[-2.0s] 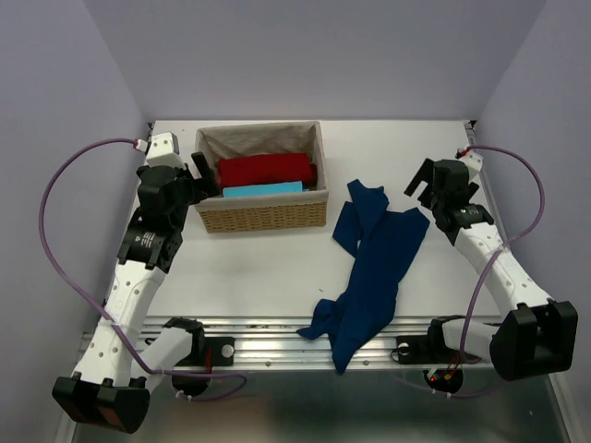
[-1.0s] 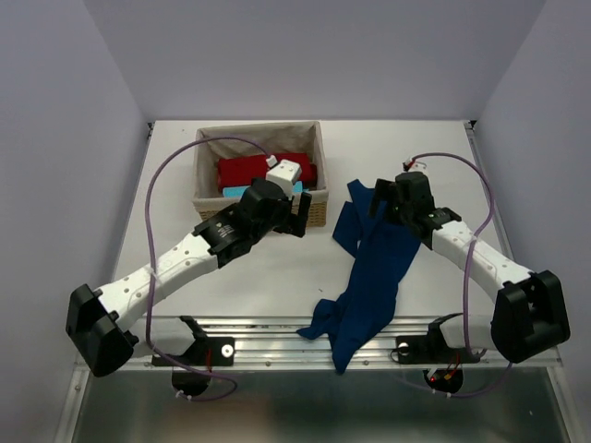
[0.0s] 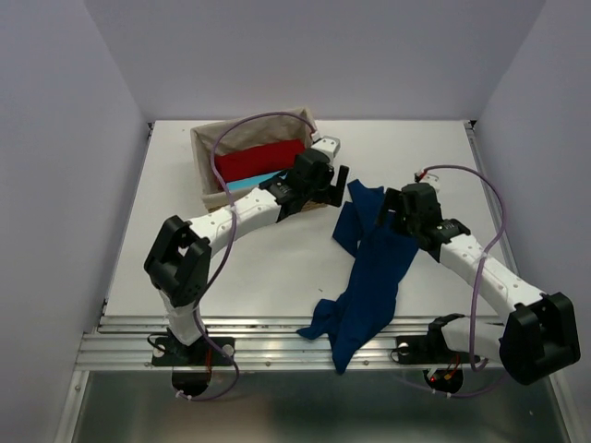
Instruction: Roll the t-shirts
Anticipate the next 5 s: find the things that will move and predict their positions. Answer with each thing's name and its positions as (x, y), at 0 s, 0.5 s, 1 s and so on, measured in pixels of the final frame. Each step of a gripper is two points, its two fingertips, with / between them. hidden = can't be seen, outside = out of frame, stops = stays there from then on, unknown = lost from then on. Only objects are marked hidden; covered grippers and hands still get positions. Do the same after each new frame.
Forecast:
navy blue t-shirt: (371, 268) (371, 268) (371, 268) (371, 268) (372, 268) (371, 264) (366, 250) (365, 233) (363, 216) stops
wicker basket with rolled shirts: (259, 167) (253, 157) (250, 150) stops
robot's left gripper: (312, 184)/(340, 192) (300, 159)/(327, 163) (320, 189)/(348, 197) (320, 241)/(348, 247) (333, 262)/(360, 272) (351, 285)/(357, 287) (340, 256)/(340, 256) (327, 120)/(327, 120) (292, 213)/(318, 218) (278, 178)/(301, 179) (308, 166)/(328, 169)
robot's right gripper: (379, 216)/(408, 224) (364, 239)/(391, 246) (364, 215)/(375, 219) (368, 210)/(383, 216) (380, 213)/(380, 213) (396, 181)/(396, 181) (404, 181)/(404, 181) (440, 99)/(440, 99) (425, 200)/(445, 215) (414, 200)/(439, 217) (408, 205)/(433, 223)

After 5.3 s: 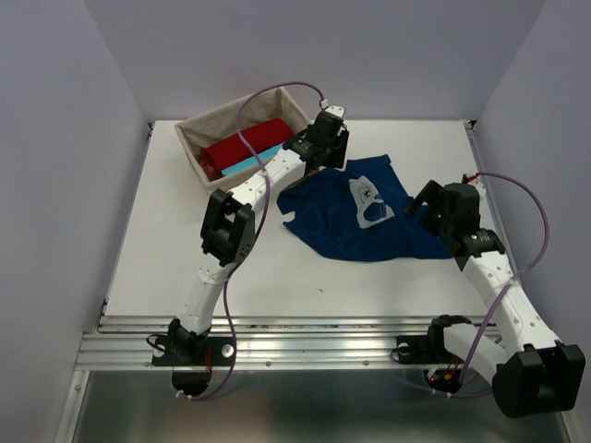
navy blue t-shirt: (363, 213) (363, 213) (363, 213) (363, 213) (363, 213) (363, 213) (363, 213) (357, 213) (353, 214) (350, 212) (347, 181)
wicker basket with rolled shirts: (249, 150) (229, 139) (214, 134) stops
robot's left gripper: (318, 156)/(338, 160) (274, 166)/(294, 168) (242, 164)/(262, 165) (279, 158)/(301, 161) (283, 201)/(305, 200) (273, 224)/(293, 218) (288, 225)/(295, 222) (270, 196)/(270, 196) (245, 194)/(245, 194) (244, 195)/(244, 195) (245, 147)/(245, 147)
robot's right gripper: (409, 205)/(434, 223) (406, 210)/(431, 228) (405, 212)/(430, 229) (398, 222)/(422, 235) (408, 219)/(432, 233) (409, 222)/(433, 237) (409, 222)/(434, 238) (422, 229)/(444, 249) (410, 235)/(432, 254) (405, 239)/(418, 251) (415, 174)/(415, 174)

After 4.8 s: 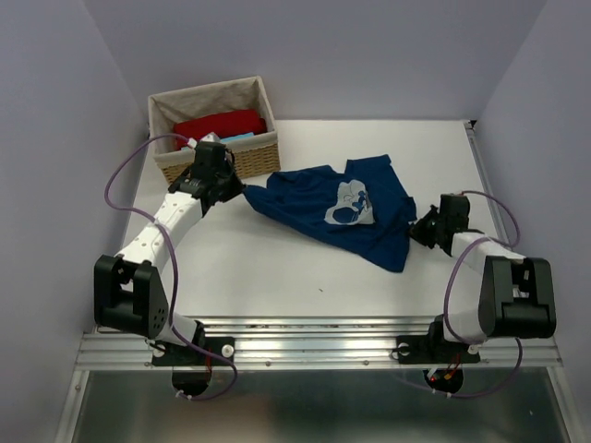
navy blue t-shirt: (345, 209) (348, 156) (340, 197) (338, 207) (338, 207) (338, 207) (338, 207) (338, 207) (334, 196) (329, 159) (340, 152)
robot's left gripper: (244, 187)/(244, 187) (225, 81)/(225, 81) (233, 210)/(233, 210) (232, 219)/(232, 219) (232, 218)/(232, 218) (232, 217)/(232, 217) (232, 215)/(232, 215) (232, 215)/(232, 215) (231, 203)/(231, 203) (213, 97)/(213, 97) (179, 36)/(179, 36)
robot's right gripper: (406, 230)/(406, 230) (457, 92)/(457, 92) (409, 233)/(429, 253) (403, 252)/(421, 272) (395, 246)/(409, 265) (388, 239)/(402, 257) (395, 255)/(413, 277) (393, 258)/(398, 265) (401, 230)/(401, 230) (460, 101)/(460, 101) (559, 54)/(559, 54)

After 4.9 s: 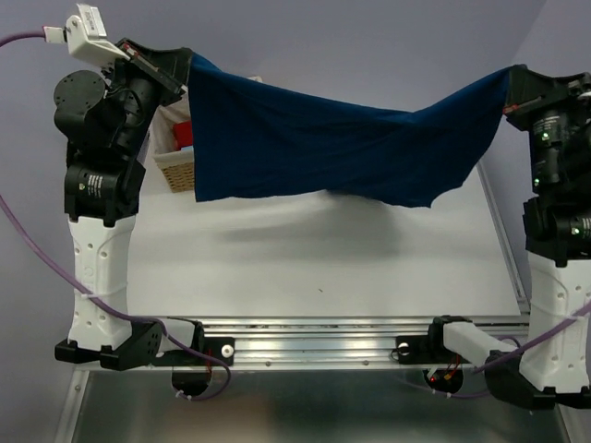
navy blue t-shirt: (337, 143) (352, 187) (363, 224) (361, 235) (358, 246) (357, 246) (349, 244) (343, 237) (353, 233) stops
wicker basket with rolled shirts: (214, 134) (214, 134) (214, 134) (214, 134) (214, 134) (213, 134) (203, 130) (196, 128) stops
robot's left gripper: (188, 48)/(188, 48) (140, 17)/(140, 17) (224, 43)/(224, 43) (293, 137)/(293, 137) (298, 130)/(298, 130) (297, 129)/(297, 129) (283, 125)/(283, 125) (269, 118)/(269, 118) (301, 119)/(301, 119) (299, 124)/(299, 124) (297, 119)/(297, 119)
robot's right gripper: (523, 63)/(523, 63) outside (559, 105)/(559, 105) (457, 167)/(457, 167) (454, 170)/(454, 170) (450, 167)/(450, 167) (439, 164)/(439, 164) (441, 167)/(441, 167) (479, 172)/(479, 172) (481, 158)/(481, 158) (462, 192)/(462, 192)

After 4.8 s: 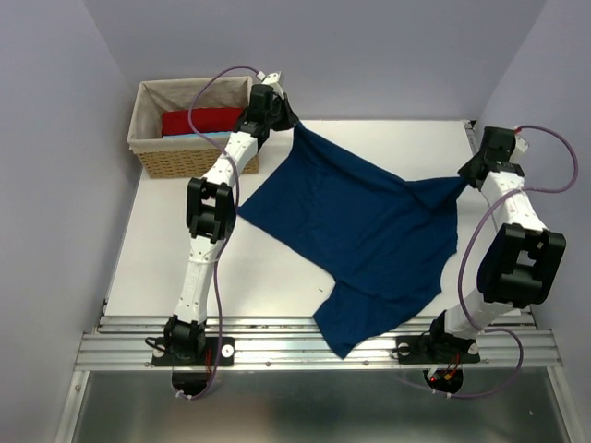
navy blue t-shirt: (357, 234) (356, 238) (356, 242) (352, 243) (349, 245) (348, 245) (352, 245) (356, 245) stops
robot's left gripper: (297, 119)/(297, 119) (296, 124)/(296, 124) (293, 130)/(293, 130) (289, 123)/(289, 123) (280, 134)/(284, 134) (282, 129)/(302, 129) (297, 154)/(316, 155) (293, 168)/(311, 169) (278, 164)/(296, 163) (268, 171)/(281, 168) (271, 181)/(283, 176)
robot's right gripper: (470, 177)/(470, 177) (453, 201)/(453, 201) (454, 208)/(454, 208) (439, 228)/(439, 228) (423, 247)/(427, 252) (421, 240)/(436, 255) (428, 242)/(433, 246) (439, 232)/(443, 235) (449, 200)/(460, 209) (439, 211)/(450, 222) (437, 210)/(449, 221)

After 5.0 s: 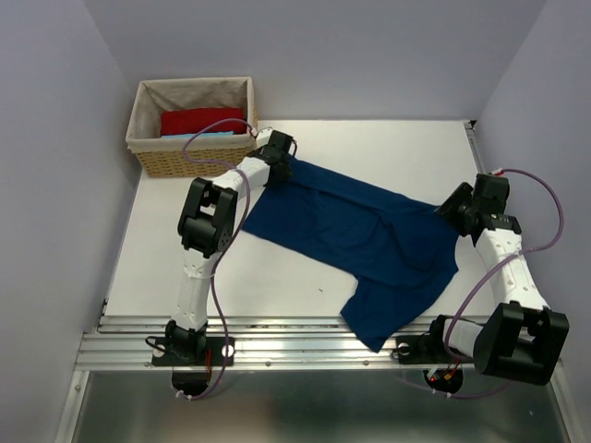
robot's left gripper: (271, 181)/(283, 176) (257, 169)/(270, 166) (257, 170)/(271, 168) (273, 172)/(284, 168) (288, 182)/(299, 175) (289, 176)/(297, 172) (293, 175)/(293, 175) (291, 170)/(291, 170) (294, 170)/(294, 170) (295, 164)/(295, 164) (295, 165)/(295, 165)
robot's right gripper: (437, 210)/(449, 221) (435, 211)/(447, 222) (434, 211)/(445, 222) (433, 213)/(444, 224) (432, 213)/(444, 225) (431, 214)/(444, 226) (431, 214)/(446, 229) (424, 240)/(437, 253) (425, 250)/(429, 255) (446, 233)/(446, 233) (458, 222)/(458, 222)

